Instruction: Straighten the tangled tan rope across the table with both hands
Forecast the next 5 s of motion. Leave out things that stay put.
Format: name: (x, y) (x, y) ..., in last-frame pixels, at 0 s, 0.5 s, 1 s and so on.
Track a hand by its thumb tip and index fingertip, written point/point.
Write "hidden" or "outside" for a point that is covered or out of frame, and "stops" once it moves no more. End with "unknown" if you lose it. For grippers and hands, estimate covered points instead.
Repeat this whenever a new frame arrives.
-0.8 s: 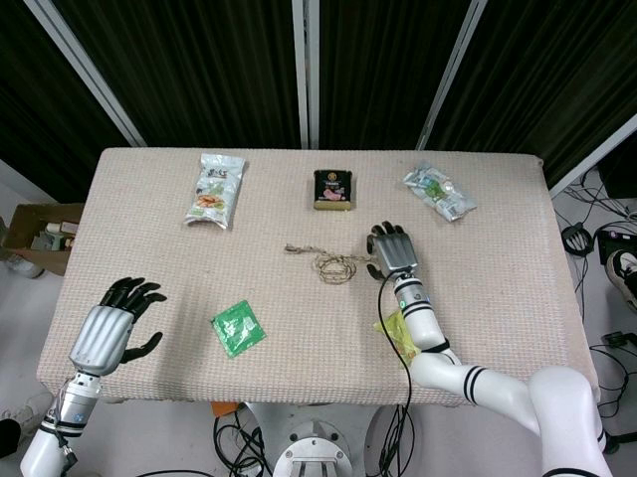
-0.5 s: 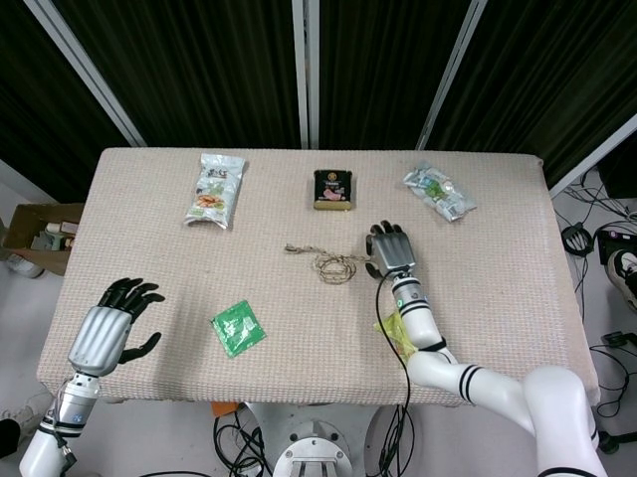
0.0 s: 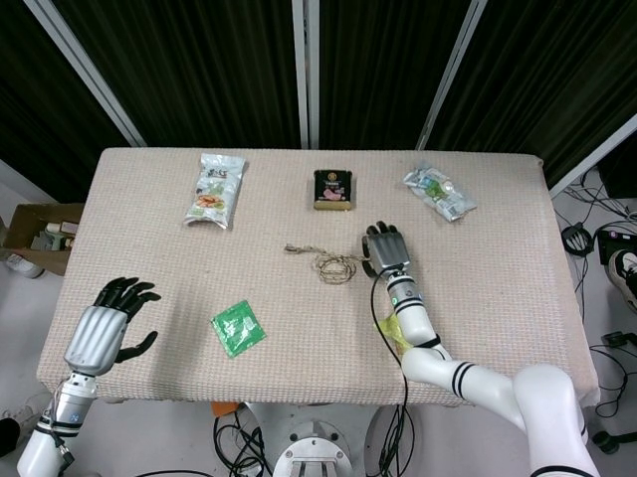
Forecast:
tan rope: (331, 263) (331, 263) (340, 261) (350, 259) (359, 259) (361, 259) (363, 259) (365, 257) (360, 255) (346, 256) (333, 260)
left robot hand: (155, 333)/(160, 297) (155, 332)/(159, 297) (207, 297)/(213, 268) (260, 265)/(268, 243) (303, 257)/(310, 242) (317, 253)/(321, 243) (318, 250)/(321, 243) (313, 247)/(315, 240) (279, 242)/(281, 236) (221, 249)/(223, 243) (175, 261)/(175, 255)
right robot hand: (364, 260)/(366, 253) (364, 259)/(366, 252) (390, 252)/(391, 245) (415, 245)/(417, 238) (429, 240)/(431, 234) (432, 238)/(434, 233) (434, 238)/(436, 232) (437, 238)/(440, 232) (449, 240)/(452, 234) (474, 245)/(478, 240) (495, 255)/(499, 250)

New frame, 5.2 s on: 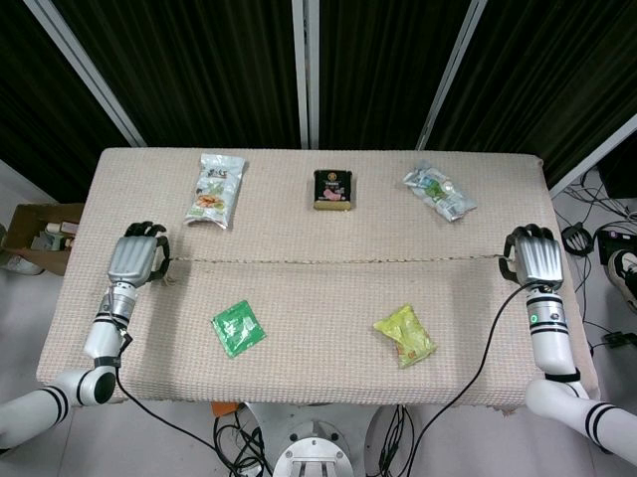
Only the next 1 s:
left robot hand: (167, 261)/(167, 255) (166, 262)/(166, 256) (161, 257)/(162, 228)
right robot hand: (501, 258)/(506, 253) (489, 264)/(494, 259) (496, 264)/(503, 229)

